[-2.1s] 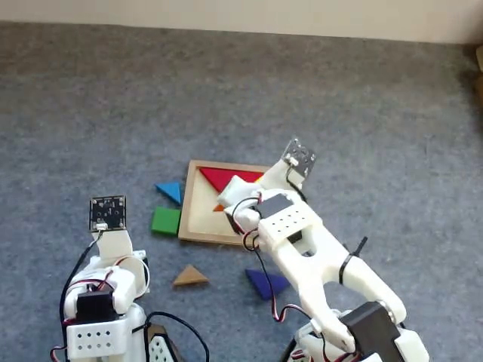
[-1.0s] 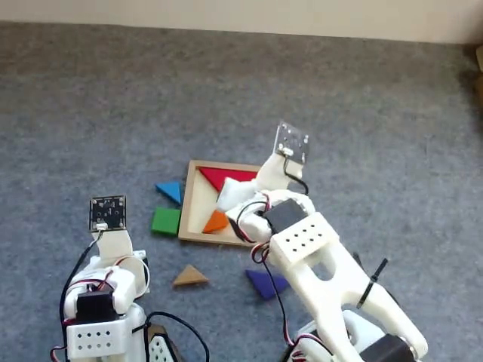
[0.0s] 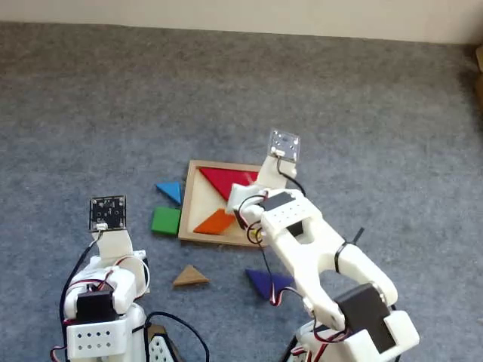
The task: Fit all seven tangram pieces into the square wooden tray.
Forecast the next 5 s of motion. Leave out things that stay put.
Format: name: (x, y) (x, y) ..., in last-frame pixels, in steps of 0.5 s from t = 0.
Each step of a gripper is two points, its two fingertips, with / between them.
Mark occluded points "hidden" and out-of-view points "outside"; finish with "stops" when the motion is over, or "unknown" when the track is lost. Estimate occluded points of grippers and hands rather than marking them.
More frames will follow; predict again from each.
orange parallelogram: (215, 222) (214, 223) (214, 224) (214, 224) (216, 225) (221, 227) (220, 228) (220, 228) hidden hidden (231, 226)
right gripper: (234, 208)/(244, 210) (243, 218)/(253, 219) (221, 206)/(231, 207) (217, 209)/(227, 210) (227, 222)/(237, 222) (244, 228)/(253, 227) (254, 230)/(263, 228) (242, 220)/(251, 218) (221, 224)/(230, 222) (229, 231)/(238, 228) (243, 234)/(252, 231)

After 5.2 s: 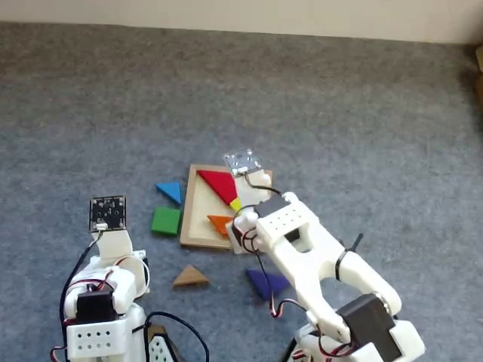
right gripper: (249, 235)/(258, 232) (254, 241)/(263, 238) (248, 248)/(258, 244) (239, 267)/(253, 259) (254, 283)/(272, 272) (276, 298)/(296, 284) (275, 301)/(296, 284) (266, 301)/(288, 282) (265, 299)/(285, 281) (263, 297)/(282, 279) (258, 292)/(280, 278)

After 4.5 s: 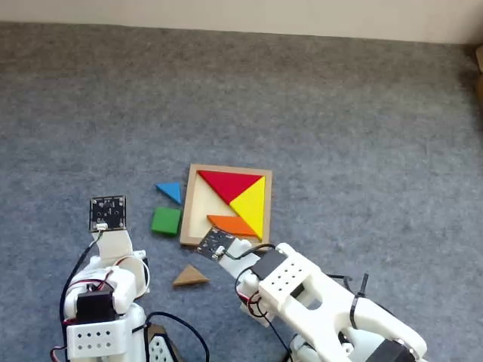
right gripper: (263, 297)/(282, 279) (258, 292)/(280, 278) (254, 287)/(278, 278) (252, 286)/(275, 277) (248, 285)/(269, 277) (248, 281)/(268, 273) (248, 278)/(268, 269) (230, 261)/(250, 252) (212, 245)/(231, 235) (197, 232)/(216, 222) (196, 232)/(215, 221)

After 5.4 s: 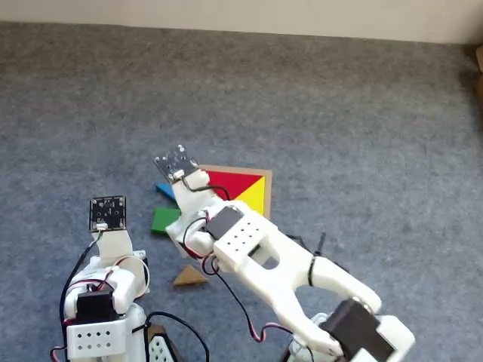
left gripper: (108, 240)/(118, 240) (108, 240)/(118, 240) (108, 240)/(118, 240) (108, 240)/(118, 240) (108, 240)/(118, 240) (108, 240)/(118, 240) (108, 240)/(118, 240) (108, 240)/(118, 240) (101, 227)/(111, 228) (94, 217)/(108, 221) (124, 238)/(154, 256)
right gripper: (197, 233)/(216, 222) (203, 237)/(220, 227) (211, 222)/(224, 216) (217, 228)/(227, 223) (229, 231)/(239, 227) (263, 224)/(276, 222) (291, 229)/(305, 228) (306, 240)/(321, 241) stops

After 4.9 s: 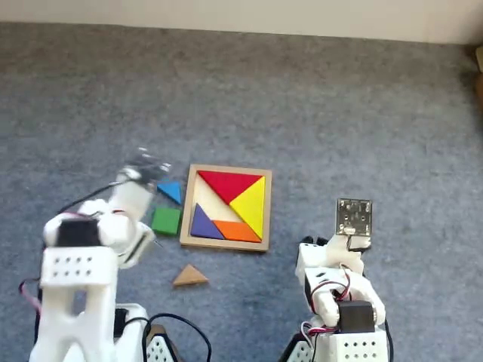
small tan triangle: (190, 278) (190, 278) (190, 278) hidden hidden hidden hidden hidden hidden (225, 214) (226, 214)
left gripper: (112, 232)/(146, 247) (171, 261)/(186, 289) (184, 265)/(194, 291) (187, 268)/(194, 285) (187, 267)/(193, 283) (184, 248)/(190, 264) (190, 221)/(196, 237) (205, 207)/(211, 223) (209, 202)/(214, 218) (212, 198)/(218, 212) (210, 204)/(217, 216)

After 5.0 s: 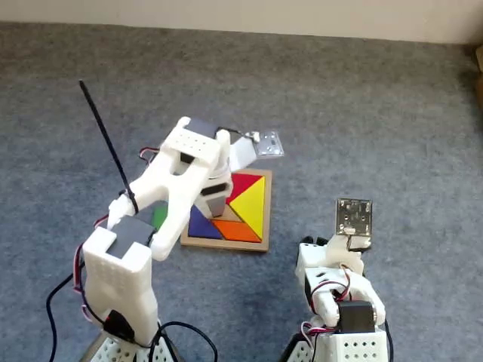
green square: (166, 221) (166, 221) (166, 221) (165, 221) (163, 220) (162, 214) (162, 214) (162, 214) (164, 214) (174, 211) (180, 209)
left gripper: (210, 204)/(217, 216) (210, 202)/(219, 214) (160, 192)/(180, 203) (156, 204)/(178, 215) (152, 216)/(176, 228) (149, 207)/(168, 216) (152, 202)/(172, 213) (150, 209)/(177, 218) (155, 208)/(177, 219) (165, 205)/(188, 216) (171, 203)/(195, 215)

